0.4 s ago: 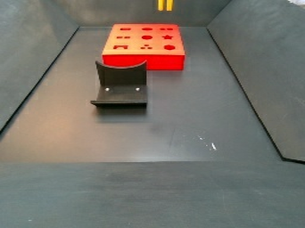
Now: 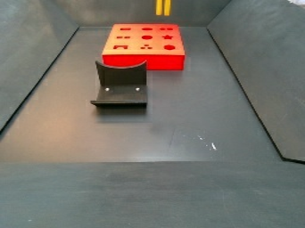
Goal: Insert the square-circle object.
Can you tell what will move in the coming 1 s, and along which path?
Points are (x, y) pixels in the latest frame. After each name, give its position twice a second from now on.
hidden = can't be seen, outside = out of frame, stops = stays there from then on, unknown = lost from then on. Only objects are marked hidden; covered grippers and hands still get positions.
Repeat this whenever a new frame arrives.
yellow two-pronged square-circle peg: (163, 7) (163, 11) (167, 14)

